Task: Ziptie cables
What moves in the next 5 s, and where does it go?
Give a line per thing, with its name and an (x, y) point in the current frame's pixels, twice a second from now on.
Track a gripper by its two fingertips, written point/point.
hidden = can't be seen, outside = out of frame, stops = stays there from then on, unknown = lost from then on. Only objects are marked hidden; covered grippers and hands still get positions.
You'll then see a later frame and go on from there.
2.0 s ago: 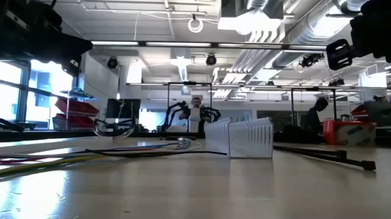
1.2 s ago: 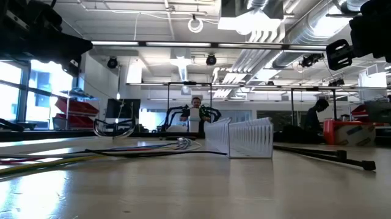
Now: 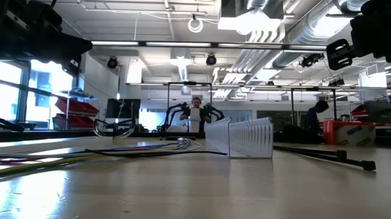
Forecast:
white slotted cable duct: (237, 137) (237, 137) (237, 137) (237, 137) (237, 137) (243, 136) (270, 108) (316, 46) (314, 57) (260, 105) (255, 115)
black zip tie: (323, 156) (323, 156) (323, 156) (323, 156) (323, 156) (323, 156) (327, 155) (337, 150) stops
black zip tie: (305, 150) (305, 150) (305, 150) (305, 150) (305, 150) (305, 150) (312, 150) (329, 148) stops
robot's left gripper: (91, 45)/(91, 45) (93, 47)/(93, 47) (100, 39)/(100, 39) (103, 46)/(103, 46) (104, 55)/(104, 55) (104, 55)/(104, 55) (104, 55)/(104, 55) (104, 55)/(104, 55) (104, 49)/(104, 49) stops
robot's right gripper: (355, 20)/(355, 20) (343, 23)/(343, 23) (289, 35)/(289, 35) (235, 36)/(235, 36) (213, 99)/(217, 99) (217, 126)/(228, 126) (222, 117)/(222, 117) (276, 65)/(276, 65) (287, 76)/(287, 76) (221, 93)/(221, 93) (213, 120)/(213, 120)

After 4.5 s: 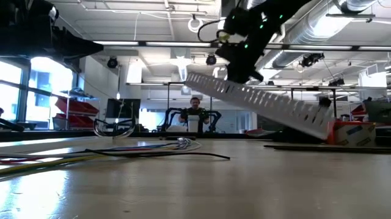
white slotted cable duct: (260, 105) (255, 115) (251, 125) (249, 131) stops
bundle of multicoloured cables: (107, 154) (107, 154) (107, 154) (107, 154) (109, 153) (117, 150) (125, 147) (136, 144) (159, 137) (182, 131) (196, 126)
robot's left gripper: (104, 48)/(104, 48) (104, 49)/(104, 49) (104, 50)/(104, 50) (104, 56)/(104, 56) (104, 57)/(104, 57) (104, 58)/(104, 58) (106, 69)/(106, 69) (115, 25)/(114, 25) (194, 31)/(191, 21) (263, 20)/(271, 2) (269, 39)/(274, 25)
robot's right gripper: (221, 93)/(221, 93) (213, 120)/(213, 120) (217, 115)/(221, 113) (217, 105)/(223, 103) (173, 112)/(184, 113) (170, 137)/(181, 137) (180, 138)/(181, 138) (183, 28)/(183, 28) outside outside outside

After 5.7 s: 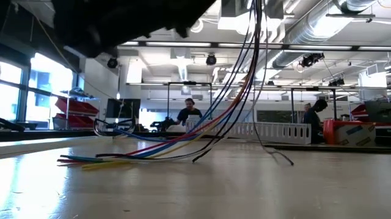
bundle of multicoloured cables: (214, 119) (215, 118) (217, 117) (223, 101) (216, 93) (220, 94) (211, 90) (203, 87) (207, 94) (227, 114) (247, 135)
robot's left gripper: outside outside (279, 16)/(289, 0) (268, 53)/(271, 50) (241, 84)/(241, 84) (208, 65)/(208, 65) (201, 65)/(201, 65) (199, 67)/(199, 67) (188, 63)/(188, 63) (184, 146)/(182, 147) (164, 139)/(157, 141)
robot's right gripper: outside outside outside outside outside outside (241, 101)/(261, 118) (240, 153)/(257, 159) (310, 126)/(310, 126) outside outside

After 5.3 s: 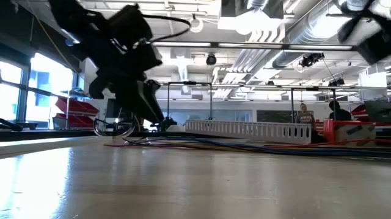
bundle of multicoloured cables: (260, 148) (260, 148) (260, 148) (260, 148) (260, 148) (260, 148) (259, 146) (258, 142) (257, 138) (257, 136) (256, 134)
black zip tie: (337, 150) (337, 150) (337, 150) (322, 136) (294, 128) (287, 145) (287, 141) (285, 133) (282, 126) (278, 123) (274, 119)
robot's left gripper: (161, 120)/(156, 121) (159, 108)/(155, 107) (162, 93)/(156, 92) (192, 81)/(188, 81) (239, 77)/(236, 81) (234, 96)/(230, 100) (234, 96)/(229, 99) (236, 92)/(231, 95) (250, 87)/(248, 91) (257, 107)/(256, 113) (250, 118)/(249, 121)
robot's right gripper: outside outside outside (334, 138)/(334, 138) (284, 132)/(284, 132) (307, 116)/(307, 117) (329, 158)/(334, 159) (337, 156)/(337, 156) (303, 119)/(303, 119) stops

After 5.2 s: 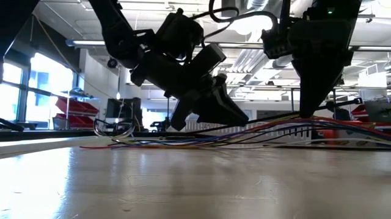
bundle of multicoloured cables: (255, 133) (255, 133) (254, 135) (252, 140) (250, 145) stops
black zip tie: (272, 118) (272, 118) (264, 113) (246, 99) (227, 86) (228, 107) (243, 156) (251, 165) (248, 156) (265, 92) (273, 55)
robot's left gripper: (248, 122)/(247, 124) (245, 126)/(244, 128) (243, 128)/(243, 128) (244, 129)/(244, 129) (218, 91)/(218, 91) (167, 82)/(167, 82) (150, 147)/(150, 147) (166, 148)/(166, 148) (195, 128)/(192, 127) (187, 65)/(178, 63) (203, 113)/(197, 113)
robot's right gripper: (302, 119)/(302, 119) (302, 119)/(302, 119) (303, 119)/(303, 119) (326, 122)/(325, 123) (371, 99)/(361, 101) (348, 69)/(329, 78) (326, 154)/(273, 116) (299, 209)/(260, 187) (194, 168)/(194, 168) (231, 45)/(231, 45) outside

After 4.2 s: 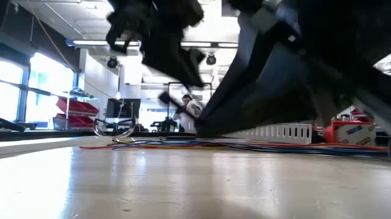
bundle of multicoloured cables: (249, 147) (249, 147) (249, 147) (248, 147) (246, 147) (242, 148) (237, 149) stops
black zip tie: (244, 149) (279, 55) (269, 55) (258, 55) (249, 61) (242, 78) (235, 94) (234, 101) (236, 100) (236, 100) (237, 104)
robot's left gripper: (202, 80)/(195, 78) (187, 86)/(179, 85) (202, 140)/(195, 144) (195, 166)/(189, 168) (193, 143)/(192, 143) (190, 129)/(190, 129) (186, 128)/(174, 123) (229, 86)/(222, 82) (238, 72)/(237, 67) (243, 71)/(243, 70) (240, 78)/(240, 78)
robot's right gripper: (200, 126)/(200, 126) outside outside outside outside (237, 26)/(237, 26) (228, 92)/(228, 92) (230, 99)/(230, 99) (229, 98)/(229, 98) (229, 97)/(229, 97) (236, 102)/(235, 102)

